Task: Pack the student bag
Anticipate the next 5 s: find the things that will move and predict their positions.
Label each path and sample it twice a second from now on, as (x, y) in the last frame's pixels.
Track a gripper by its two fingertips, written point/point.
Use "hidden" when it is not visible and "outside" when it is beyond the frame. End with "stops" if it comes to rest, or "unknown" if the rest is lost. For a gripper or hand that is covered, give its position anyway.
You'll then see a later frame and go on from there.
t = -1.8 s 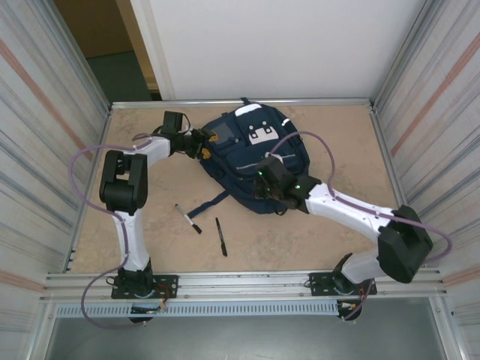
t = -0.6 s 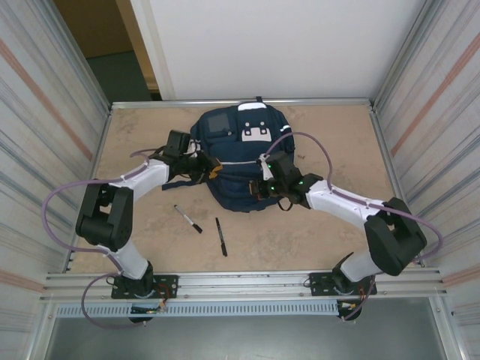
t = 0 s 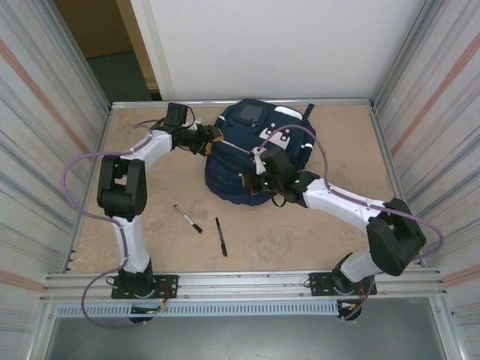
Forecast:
navy blue backpack: (258, 151) (257, 157) (257, 157) (260, 159) (262, 160) (263, 162) (263, 163) (263, 163) (264, 163) (275, 157) (271, 156)
robot's left gripper: (209, 147)/(216, 140) (197, 172)/(207, 163) (209, 171)/(210, 170) (219, 171)/(219, 171) (224, 174)/(224, 173) (224, 173)/(225, 172) (225, 172)/(225, 172) (225, 173)/(225, 172) (225, 173)/(225, 173) (229, 166)/(230, 165) (212, 170)/(218, 163)
robot's right gripper: (244, 177)/(245, 177) (232, 185)/(232, 184) (231, 188)/(231, 188) (229, 189)/(236, 188) (240, 189)/(252, 194) (243, 188)/(253, 193) (242, 186)/(245, 187) (243, 187)/(244, 187) (262, 189)/(262, 189) (279, 186)/(279, 186) (253, 184)/(253, 184)

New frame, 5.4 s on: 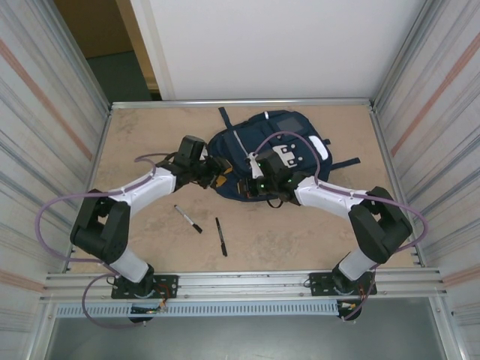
navy blue backpack: (269, 155) (266, 157) (264, 159) (261, 161) (258, 163) (257, 164) (257, 165) (259, 166) (261, 168) stops
robot's left gripper: (216, 175)/(222, 168) (210, 177)/(215, 170) (212, 178)/(216, 174) (208, 173)/(208, 173) (197, 178)/(203, 172) (191, 170)/(200, 161) (208, 160)/(216, 156) (223, 158)/(223, 158) (222, 160)/(222, 160) (224, 161)/(224, 161) (226, 160)/(226, 160)
robot's right gripper: (239, 186)/(239, 185) (233, 188)/(233, 188) (228, 190)/(228, 190) (258, 188)/(258, 188) (291, 185)/(299, 186) (281, 180)/(293, 179) (259, 184)/(272, 180) (253, 190)/(264, 185) (266, 195)/(278, 190) (260, 201)/(273, 195) (260, 199)/(275, 189)

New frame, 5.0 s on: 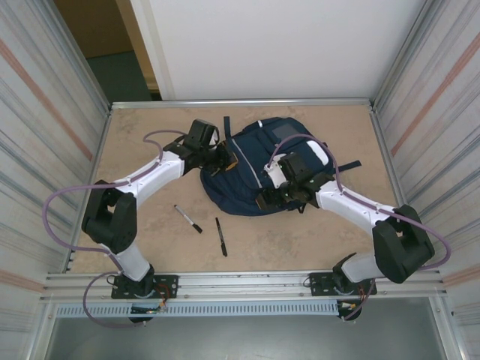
robot's left gripper: (226, 160)/(226, 160) (225, 165)/(225, 165) (225, 165)/(225, 165) (224, 166)/(224, 166) (226, 168)/(226, 168) (216, 179)/(225, 175) (223, 187)/(232, 192) (224, 190)/(229, 200) (225, 188)/(228, 197) (226, 192)/(229, 202) (229, 192)/(232, 202)
robot's right gripper: (260, 199)/(275, 189) (258, 198)/(271, 190) (258, 198)/(262, 196) (251, 198)/(252, 198) (232, 206)/(237, 206) (250, 198)/(265, 197) (266, 185)/(281, 184) (251, 202)/(255, 187) (252, 200)/(252, 189) (252, 200)/(252, 192) (254, 190)/(254, 189)

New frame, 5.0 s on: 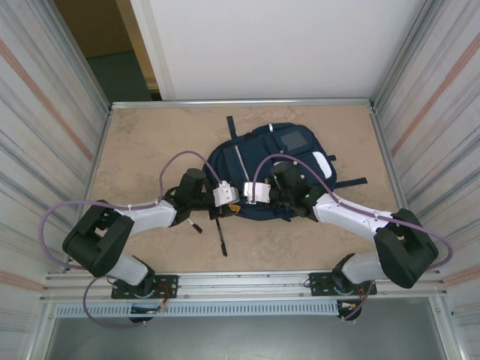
navy blue backpack: (269, 173) (271, 173) (274, 175) (279, 179) (284, 182) (278, 180) (264, 176) (249, 172) stops
robot's left gripper: (229, 191)/(232, 202) (234, 195)/(234, 195) (223, 174)/(223, 174) (235, 182)/(235, 182) (246, 183)/(246, 183) (217, 174)/(217, 174) (209, 185)/(210, 185) (218, 190)/(218, 190) (216, 187)/(216, 187) (210, 188)/(219, 194) (216, 190)/(224, 196)
robot's right gripper: (254, 190)/(254, 189) (256, 190)/(256, 189) (269, 186)/(269, 186) (260, 196)/(266, 182) (266, 186)/(267, 185) (273, 178)/(274, 176) (249, 156)/(249, 154) (256, 184)/(257, 172) (239, 192)/(239, 179) (240, 186)/(240, 185) (239, 189)/(239, 188)

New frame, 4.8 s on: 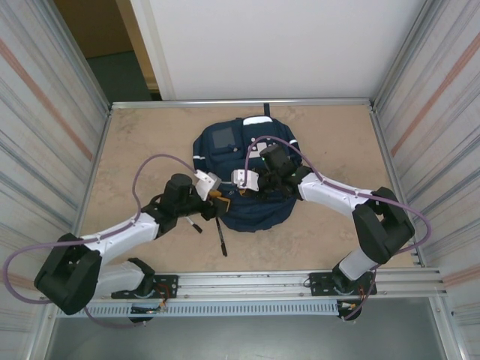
navy blue backpack: (247, 172) (248, 172) (254, 176) (264, 179) stops
robot's left gripper: (211, 190)/(221, 197) (221, 195)/(221, 195) (215, 192)/(215, 192) (216, 183)/(216, 183) (198, 175)/(206, 178) (214, 180)/(222, 186) (220, 178)/(229, 185) (165, 192)/(192, 190) (159, 219)/(178, 212) (174, 211)/(187, 207) (181, 210)/(185, 209)
robot's right gripper: (239, 188)/(239, 187) (240, 191)/(240, 189) (249, 188)/(249, 186) (255, 190)/(255, 188) (256, 180)/(257, 175) (255, 177)/(255, 176) (259, 167)/(259, 167) (257, 176)/(281, 157) (282, 160)/(307, 163) (270, 171)/(295, 171) (270, 167)/(294, 168)

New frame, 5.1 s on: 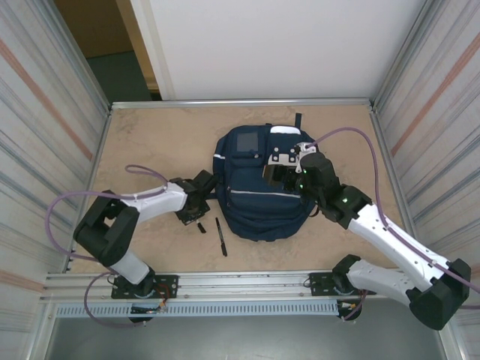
white marker with black cap: (195, 218) (197, 215) (203, 205) (217, 196) (246, 176) (275, 171) (284, 172) (272, 185) (259, 203) hidden hidden
robot's left gripper: (181, 211)/(184, 209) (180, 206)/(183, 205) (186, 197)/(189, 195) (191, 197)/(197, 191) (191, 197)/(209, 185) (219, 196)/(234, 190) (234, 190)/(235, 190) (232, 180)/(232, 180) (232, 175)/(232, 175) (237, 172)/(237, 172) (237, 173)/(237, 173)
robot's right gripper: (268, 166)/(293, 168) (230, 191)/(251, 190) (205, 212)/(218, 210) (205, 205)/(207, 205) (241, 186)/(243, 186) (282, 175)/(284, 175) (283, 181)/(285, 181) (271, 196)/(272, 194) (270, 209)/(270, 207) (273, 193)/(274, 190) (272, 185)/(274, 180)

